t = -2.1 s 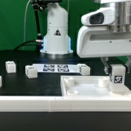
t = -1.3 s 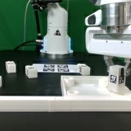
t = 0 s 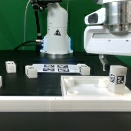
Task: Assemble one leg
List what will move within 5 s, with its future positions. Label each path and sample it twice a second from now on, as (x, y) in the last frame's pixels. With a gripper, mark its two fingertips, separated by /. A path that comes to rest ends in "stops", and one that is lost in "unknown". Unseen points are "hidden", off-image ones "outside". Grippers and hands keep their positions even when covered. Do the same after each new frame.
gripper: (110, 71)/outside (109, 72)/outside (108, 73)/outside (114, 73)/(125, 73) (112, 73)/(124, 74) (115, 73)/(123, 75) (116, 73)/(123, 75) (110, 70)/outside (107, 72)/outside (103, 74)/(129, 74) (111, 74)/(122, 74)

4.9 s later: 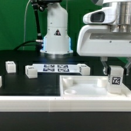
gripper: (110, 74)/(122, 74) (110, 74)/(122, 75) (112, 74)/(121, 76) (115, 74)/(120, 76) (108, 73)/(126, 77) (104, 75)/(129, 77) (107, 75)/outside (112, 75)/(129, 75) (113, 75)/(124, 75) (112, 75)/(124, 76) (113, 75)/(122, 76)

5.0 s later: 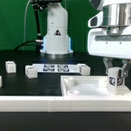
gripper: (113, 75)/(122, 76) (114, 74)/(120, 76) (108, 74)/(127, 77) (109, 75)/outside (105, 76)/outside (108, 74)/outside (114, 74)/(125, 74) (113, 74)/(125, 75) (112, 74)/(121, 75) (114, 74)/(120, 75) (111, 73)/(123, 76)

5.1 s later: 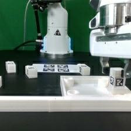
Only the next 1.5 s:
gripper: (109, 74)/(124, 77) (106, 74)/(130, 77) (106, 74)/outside (109, 74)/(129, 75)

